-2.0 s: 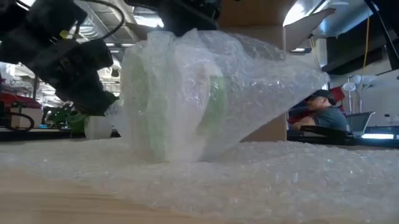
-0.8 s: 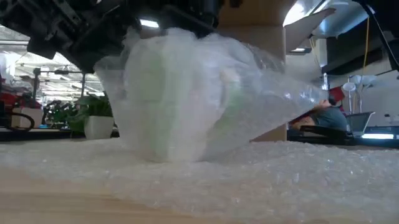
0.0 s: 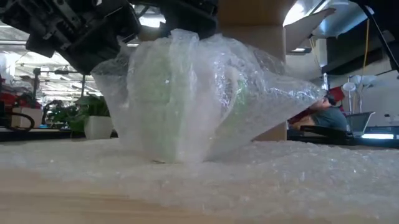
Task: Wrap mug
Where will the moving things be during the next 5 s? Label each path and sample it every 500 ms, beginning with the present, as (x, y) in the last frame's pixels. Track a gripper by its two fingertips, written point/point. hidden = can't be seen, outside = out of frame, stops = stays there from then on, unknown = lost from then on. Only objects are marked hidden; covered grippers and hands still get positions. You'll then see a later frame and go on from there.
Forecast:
green mug: (184, 100) (184, 100) (185, 100) (185, 100) (185, 100) (185, 100) (185, 100) (196, 98) (179, 39) (140, 3) hidden
bubble wrap sheet: (196, 95) (197, 95) (197, 94) (196, 95) (198, 96) (198, 96) (199, 96) (199, 95) (191, 41) (171, 3) hidden
left gripper: (118, 72)/(110, 78) (123, 67)/(108, 77) (139, 45)/(118, 72) (148, 40)/(118, 76) (150, 40)/(118, 82) (126, 25)/(113, 68) (103, 4)/(96, 54) (77, 1)/(83, 48) (72, 8)/(69, 57) (73, 61)/(49, 79) (57, 91)/(55, 116)
right gripper: (183, 55)/(191, 56) (186, 55)/(193, 56) (185, 55)/(193, 56) (185, 55)/(192, 56) (182, 52)/(190, 54) (187, 52)/(195, 54) (188, 54)/(196, 56) (190, 50)/(198, 51) outside outside outside

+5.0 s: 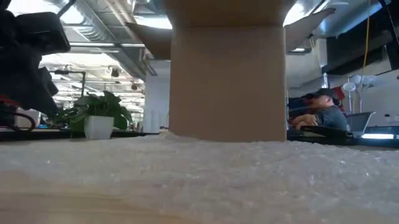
left gripper: (57, 91)/(55, 116) (71, 101)/(42, 105) (76, 99)/(46, 104) (82, 96)/(50, 103) (95, 85)/(62, 97) (98, 86)/(64, 98) (98, 86)/(64, 98) (98, 85)/(65, 98) (100, 83)/(66, 97) (92, 67)/(65, 90) (55, 17)/(49, 66)

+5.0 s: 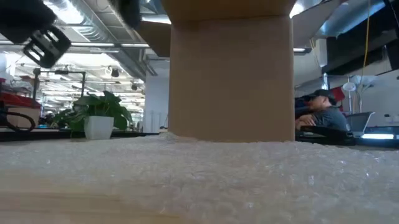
left gripper: (55, 17)/(49, 66) (33, 3)/(30, 47) (27, 1)/(23, 59) (25, 2)/(17, 56) (14, 1)/(11, 49) (9, 1)/(7, 34) (6, 0)/(3, 25) outside outside outside outside
right gripper: (122, 9)/(134, 26) (62, 26)/(153, 70) (198, 70)/(283, 118) (262, 103)/(336, 139) (281, 116)/(353, 147) (280, 113)/(352, 147) (279, 110)/(350, 147) stops

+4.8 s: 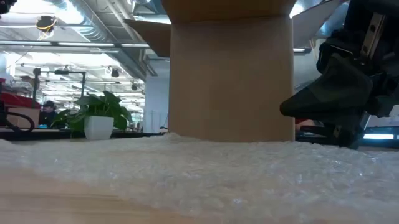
blue and white patterned mug: hidden hidden hidden hidden hidden hidden (70, 68) (90, 74) (125, 84) (159, 93) (166, 99)
cardboard box: (231, 71) (231, 71) (231, 71) (231, 71) (231, 71) (231, 71) (231, 71) (233, 73) (237, 76) (240, 79) (240, 78)
left gripper: outside outside outside outside outside outside (81, 26)/(87, 36) (99, 32)/(105, 42) (130, 42)/(134, 52) (161, 53)/(164, 62) (164, 57)/(170, 64)
right gripper: (281, 109)/(350, 147) (281, 109)/(350, 147) (281, 109)/(350, 147) (281, 109)/(350, 147) (281, 108)/(350, 147) (281, 108)/(350, 147) (285, 103)/(352, 148) (287, 97)/(349, 147) (287, 92)/(344, 145) (286, 87)/(338, 143) (287, 86)/(338, 142)

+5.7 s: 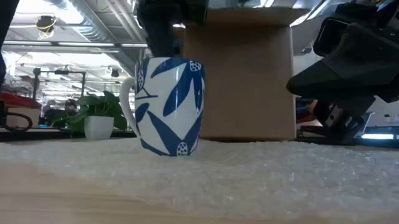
bubble wrap sheet: (215, 172) (215, 172) (215, 172) (215, 172) (215, 172) (215, 167) (215, 156) (215, 144) (231, 121) (204, 99) (181, 100)
cardboard box: (238, 75) (231, 73) stops
left gripper: (159, 62)/(171, 65) (154, 28)/(163, 39) (135, 41)/(134, 50) (113, 70)/(76, 73) (107, 80)/(70, 87) (103, 86)/(65, 95) (101, 84)/(64, 96) (99, 82)/(62, 96) (102, 74)/(66, 92) (94, 70)/(61, 95) (72, 55)/(50, 96)
right gripper: (287, 86)/(340, 142) (282, 84)/(338, 140) (278, 73)/(337, 135) (279, 80)/(342, 134) outside outside outside (375, 66)/(390, 84) (262, 56)/(269, 58) (173, 24)/(180, 28) (156, 40)/(163, 43)

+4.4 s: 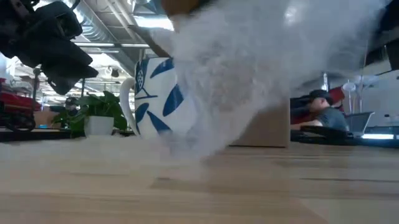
bubble wrap sheet: (209, 100) (184, 98) (168, 105) (168, 113) (209, 123) (236, 128) (233, 130) (226, 131) (215, 125) (206, 118) (203, 113)
blue and white patterned mug: (167, 106) (167, 106) (168, 106) (172, 104) (183, 97) (201, 94) (193, 97) stops
cardboard box: (231, 73) (231, 73) (223, 72) (217, 72) (210, 72) (206, 72) stops
left gripper: (99, 73)/(63, 95) (76, 55)/(52, 96) (56, 55)/(43, 98) (36, 68)/(33, 107) (31, 118)/(27, 125) (21, 135)/(15, 139) (28, 133)/(23, 137) (41, 124)/(36, 128) (56, 98)/(50, 103) (70, 65)/(65, 70) (100, 40)/(95, 46)
right gripper: (178, 20)/(185, 24) (153, 40)/(160, 44) (170, 39)/(178, 43) (187, 40)/(195, 44) (209, 45)/(216, 48) (232, 37)/(239, 41) (221, 37)/(229, 41) (216, 37)/(223, 41) stops

